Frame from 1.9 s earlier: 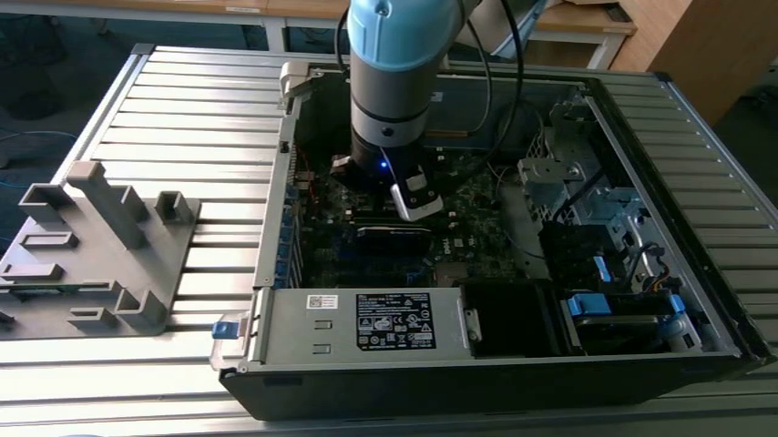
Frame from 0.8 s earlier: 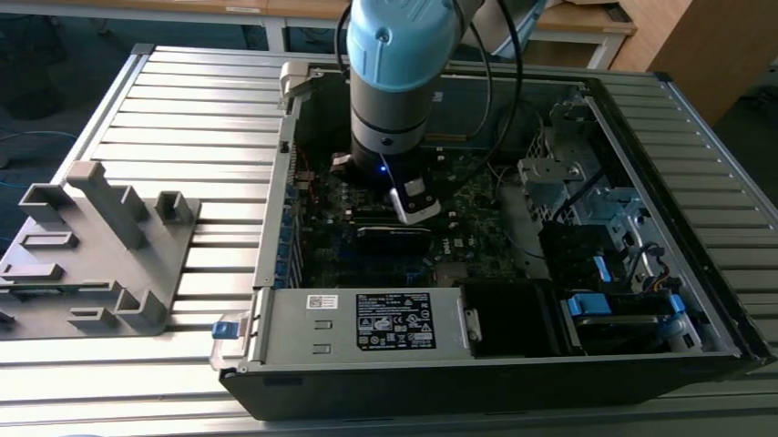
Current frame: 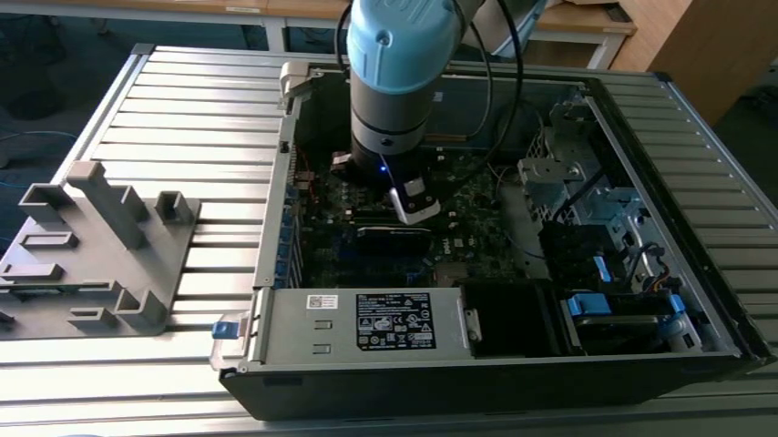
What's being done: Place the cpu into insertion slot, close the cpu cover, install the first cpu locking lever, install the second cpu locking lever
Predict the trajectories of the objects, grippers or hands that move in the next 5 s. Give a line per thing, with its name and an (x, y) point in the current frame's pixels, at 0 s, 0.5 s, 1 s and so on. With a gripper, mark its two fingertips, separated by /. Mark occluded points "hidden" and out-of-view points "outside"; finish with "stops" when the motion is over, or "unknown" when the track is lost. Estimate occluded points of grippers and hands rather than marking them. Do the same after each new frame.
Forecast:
gripper: (384, 197)/(384, 197) (385, 192)/(384, 192) (385, 186)/(385, 186) (385, 181)/(385, 181) (386, 177)/(385, 177) (388, 182)/(387, 182) (391, 188)/(391, 188) (397, 189)/(396, 189) stops

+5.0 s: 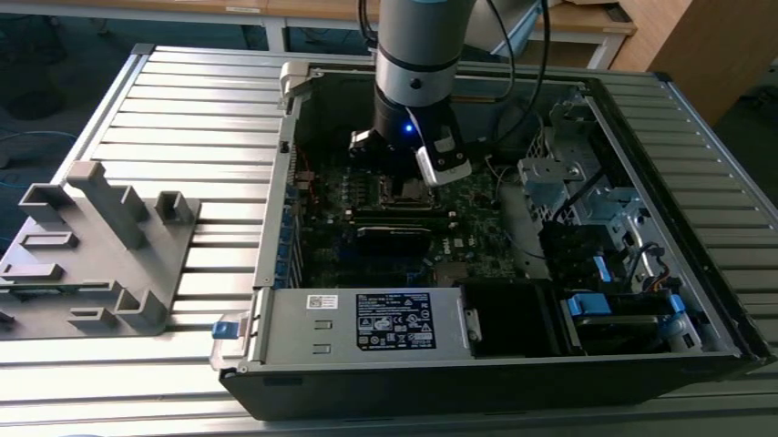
gripper: (402, 192)/(401, 192) (402, 192)/(401, 192) (400, 194)/(400, 194) (393, 197)/(392, 197) (390, 198)/(390, 198) (391, 200)/(390, 200) (391, 202)/(390, 202) (389, 206)/(389, 205) stops

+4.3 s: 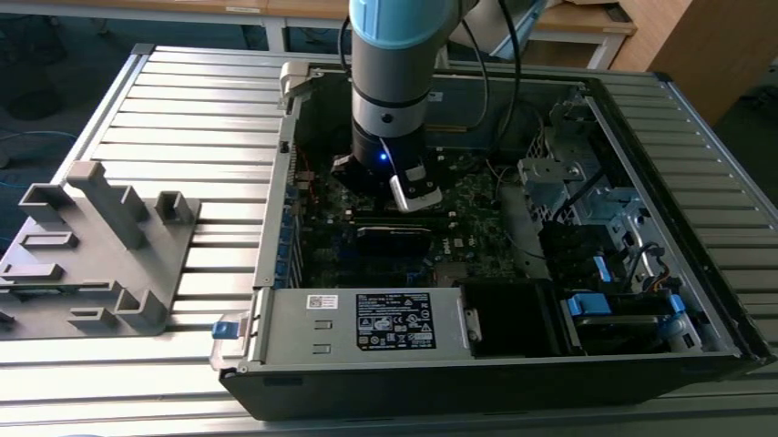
gripper: (385, 210)/(385, 210) (385, 209)/(385, 209) (385, 207)/(385, 207) (385, 206)/(384, 206) (385, 203)/(384, 203) (384, 203)/(384, 203) (382, 204)/(382, 204) (382, 203)/(382, 203) (382, 200)/(382, 200) (383, 194)/(382, 194) (383, 193)/(382, 193)

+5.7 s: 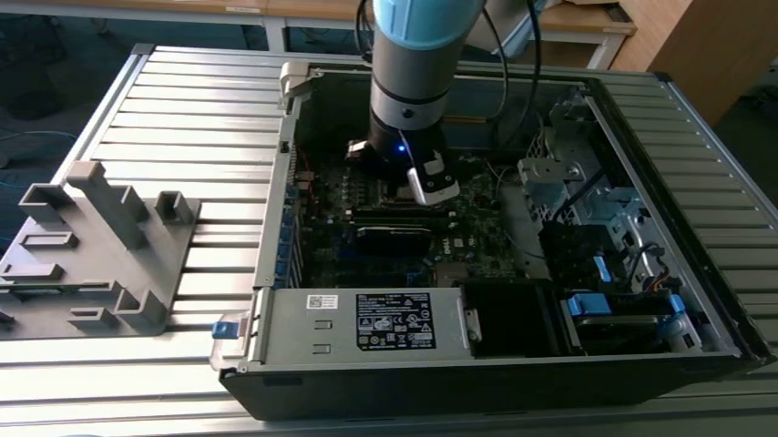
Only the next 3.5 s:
metal cpu socket cover: (385, 177) (393, 179) (398, 181) (400, 183) (402, 185) stops
gripper: (395, 193)/(395, 193) (404, 194)/(404, 194) (408, 192)/(407, 192) (407, 186)/(407, 186) stops

